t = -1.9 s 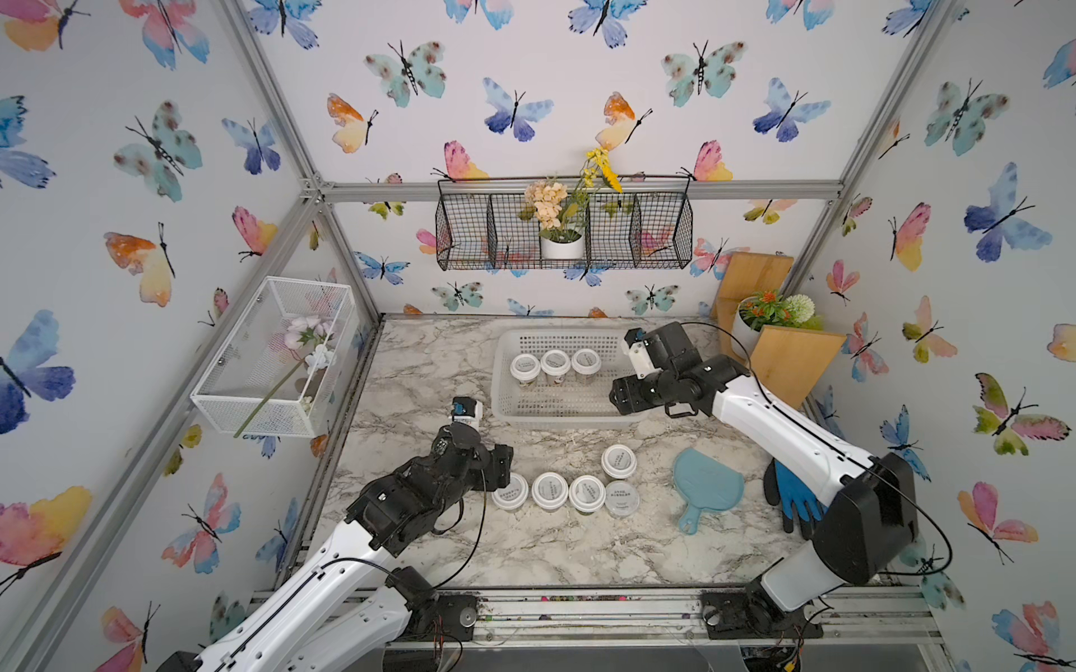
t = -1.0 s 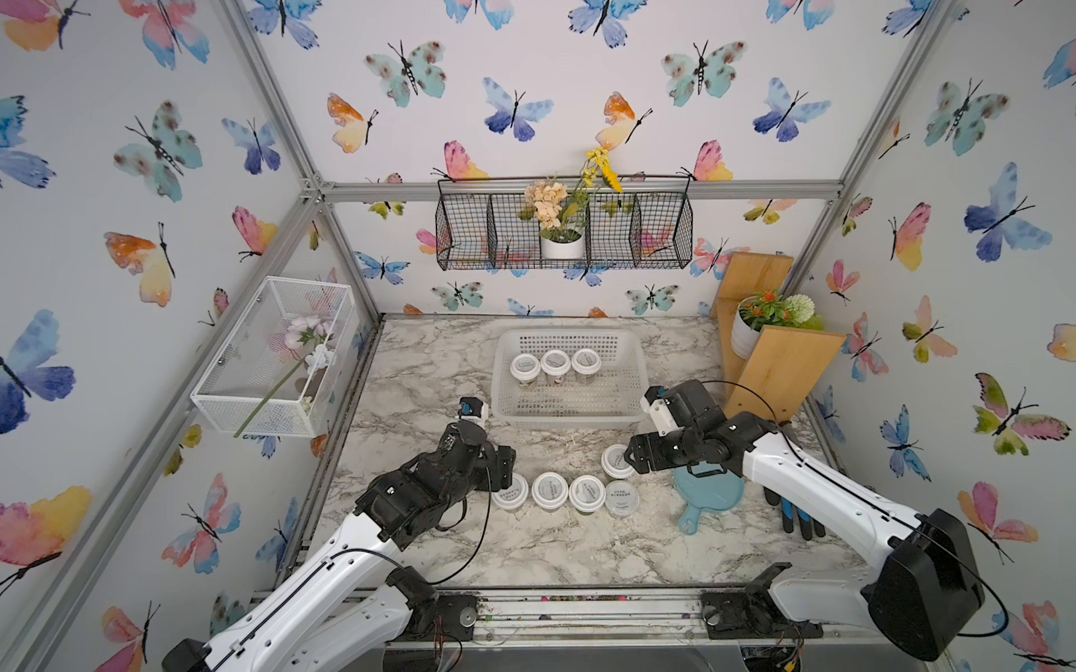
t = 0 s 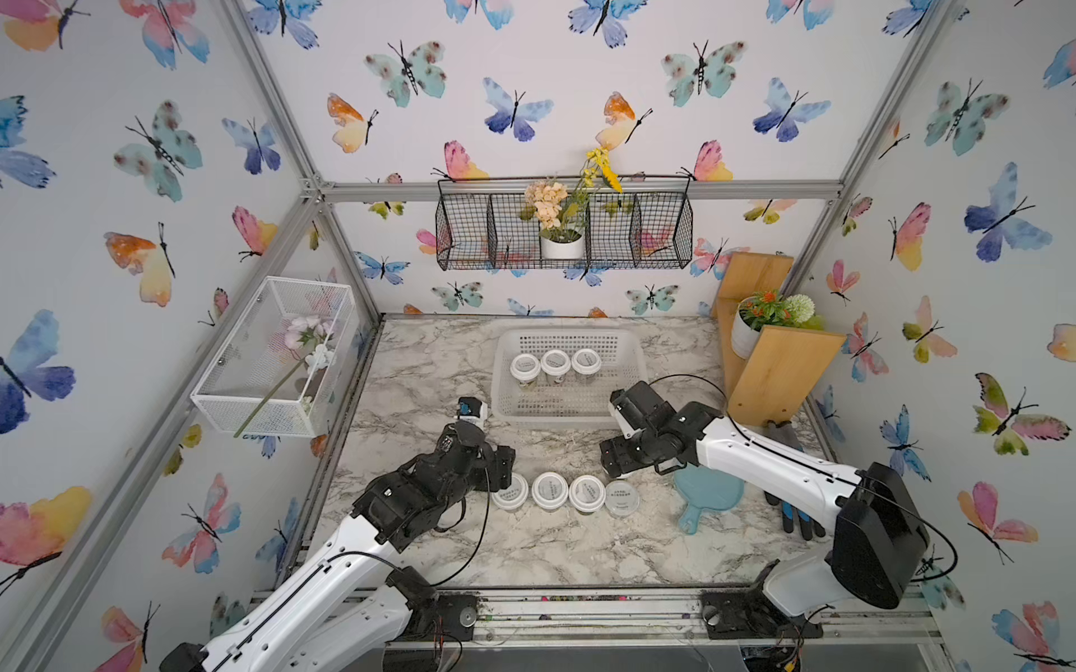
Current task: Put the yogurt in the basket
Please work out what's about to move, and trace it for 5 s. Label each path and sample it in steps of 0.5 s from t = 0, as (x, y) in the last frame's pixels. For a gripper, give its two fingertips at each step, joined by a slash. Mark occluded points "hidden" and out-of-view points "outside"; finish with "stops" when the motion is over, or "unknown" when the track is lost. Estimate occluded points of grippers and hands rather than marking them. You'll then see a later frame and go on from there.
white yogurt cup: (619, 462) hidden hidden (619, 462) (619, 462) (620, 451) (620, 420) (620, 392) (622, 375) (618, 369) (616, 365)
right gripper: (604, 460)/(639, 449) (602, 462)/(637, 450) (602, 464)/(637, 452) (602, 464)/(637, 452) (605, 464)/(634, 453) (608, 453)/(637, 443) (611, 423)/(640, 411) (609, 393)/(637, 384) (609, 375)/(636, 367) (605, 369)/(632, 362) (603, 366)/(630, 359)

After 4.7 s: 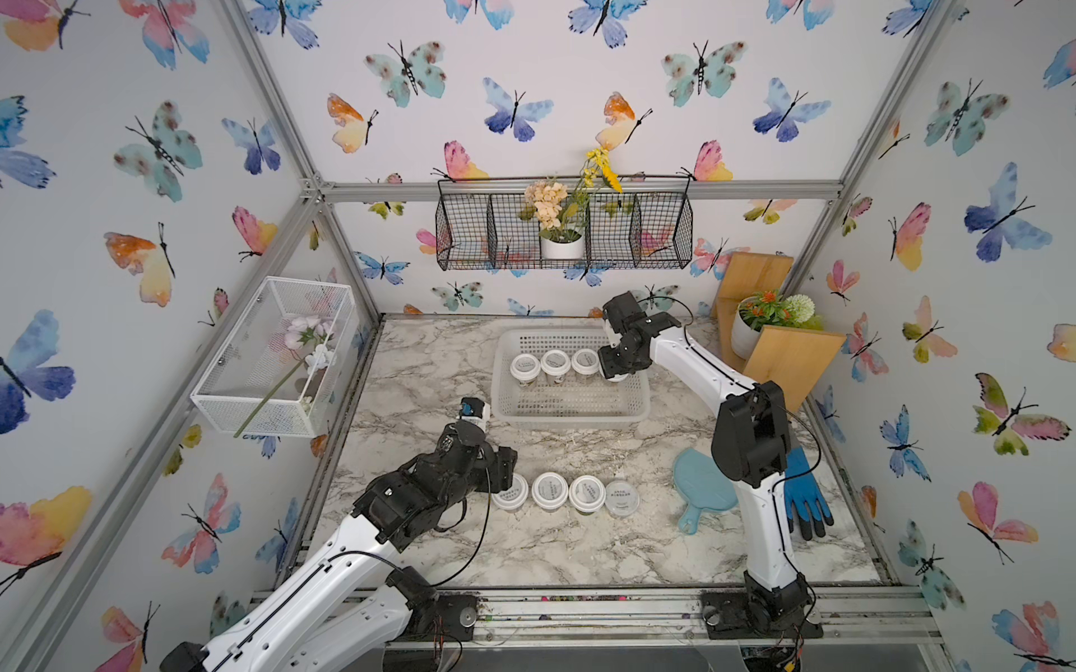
left gripper: (476, 455)/(509, 457) (477, 455)/(510, 457) (477, 455)/(511, 457) (479, 455)/(512, 458) (481, 455)/(514, 459) (482, 459)/(516, 462) (479, 459)/(513, 462) (484, 467)/(518, 470) (488, 475)/(524, 479) (493, 484)/(530, 487) (493, 484)/(529, 487)
right gripper: (604, 368)/(630, 361) (602, 365)/(630, 358) (600, 361)/(630, 354) (603, 358)/(636, 351) (620, 378)/(659, 371) (642, 435)/(681, 428) stops

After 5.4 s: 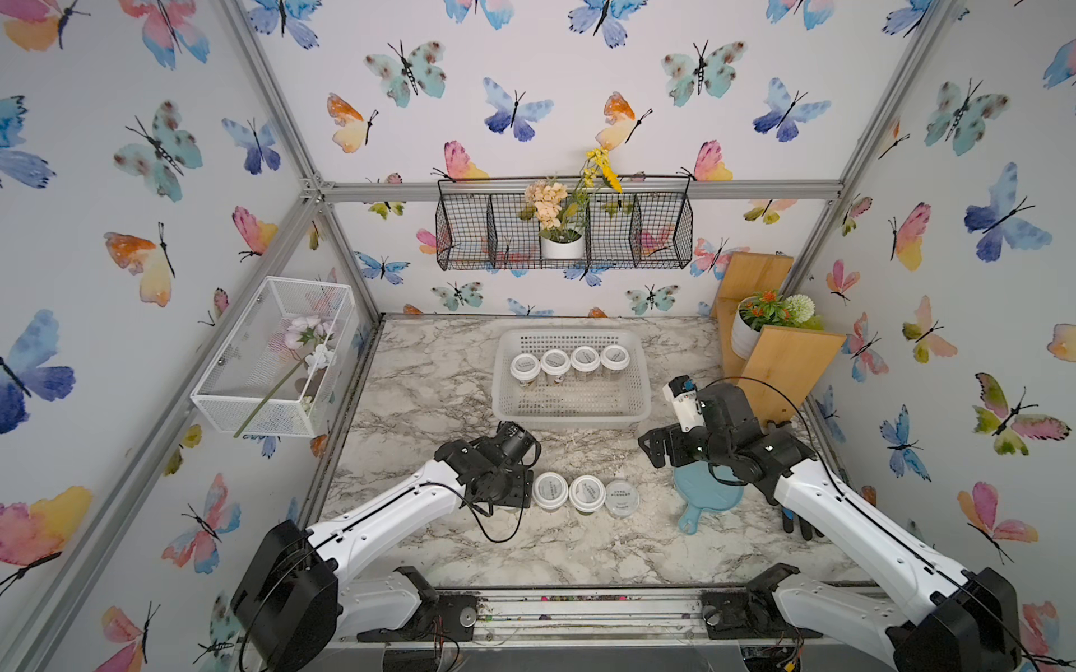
left gripper: (494, 484)/(528, 487) (496, 484)/(526, 487) (504, 461)/(535, 464) (511, 423)/(542, 427) (511, 386)/(540, 390) (509, 379)/(538, 382) (512, 386)/(541, 390) (513, 393)/(541, 396) (511, 395)/(544, 398) (503, 388)/(543, 391) (476, 398)/(517, 399)

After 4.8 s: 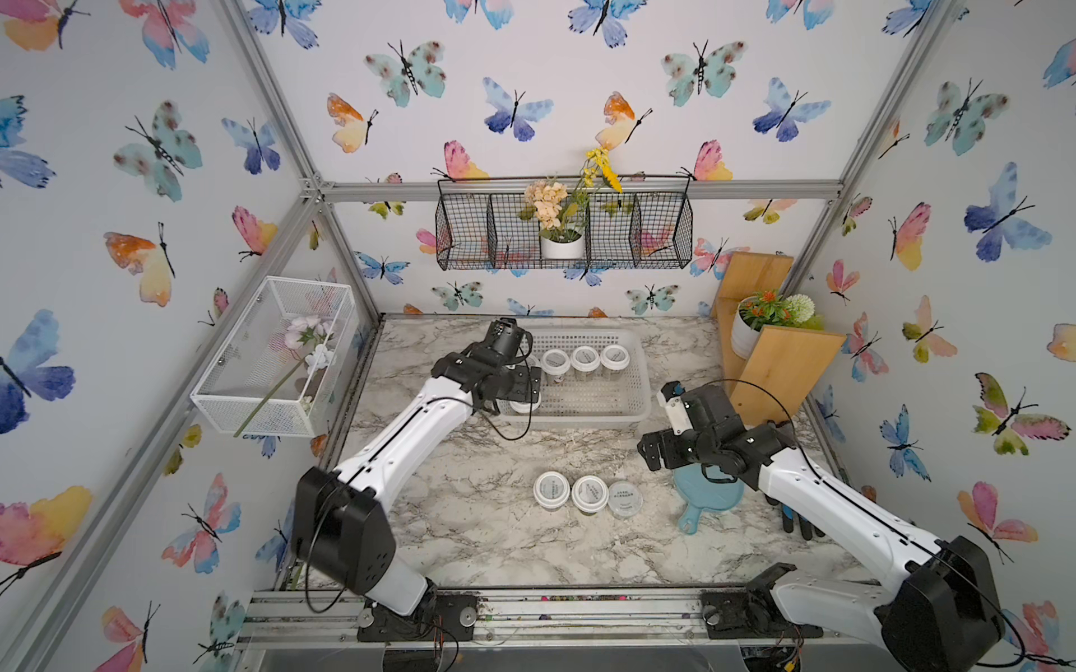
left gripper: (496, 378)/(536, 380) (446, 427)/(489, 427) (437, 437)/(482, 437) stops
right gripper: (641, 447)/(679, 437) (646, 444)/(684, 435) (637, 444)/(674, 433) (592, 456)/(627, 440) (545, 474)/(577, 454) (531, 487)/(563, 465) (535, 497)/(565, 475) (535, 499)/(565, 477) (537, 499)/(563, 480) (536, 494)/(561, 475) (532, 485)/(558, 466)

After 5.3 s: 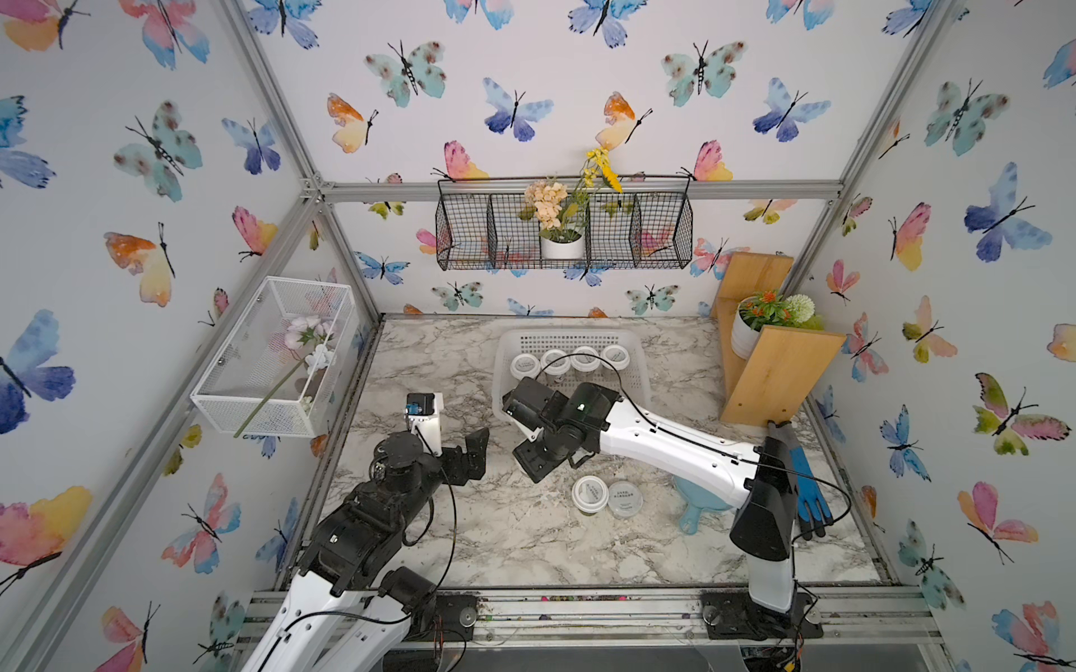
right gripper: (525, 467)/(550, 449) (539, 426)/(563, 408) (551, 391)/(574, 375) (549, 397)/(572, 382) (547, 401)/(570, 386) (543, 399)/(572, 383) (542, 399)/(577, 381) (559, 419)/(593, 401) (576, 438)/(610, 421) (590, 455)/(624, 438) (589, 457)/(623, 440)

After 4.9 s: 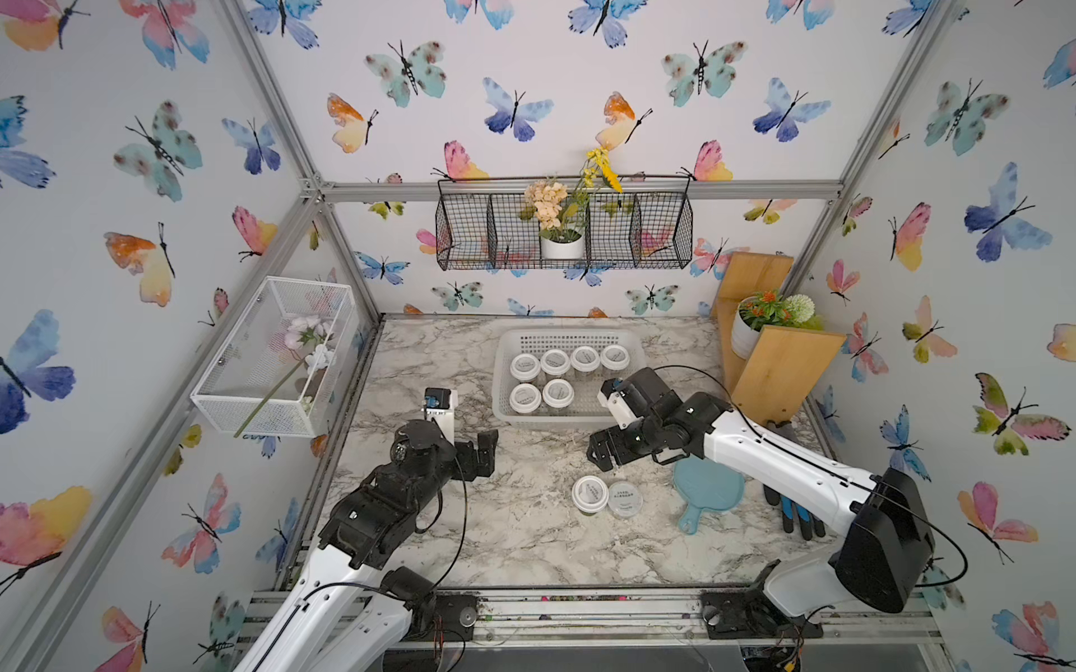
white yogurt cup: (590, 494) (590, 494) (590, 494) (590, 494) (590, 494) (590, 494) (587, 492) (577, 479) (563, 460) (559, 451) (560, 450)
right gripper: (590, 455)/(624, 438) (582, 473)/(615, 454) (574, 491)/(606, 471) (573, 497)/(605, 476) (573, 500)/(605, 480) (575, 502)/(603, 481) (575, 500)/(600, 480) (566, 486)/(591, 468) (555, 467)/(580, 449) (550, 460)/(576, 441) (551, 459)/(577, 440)

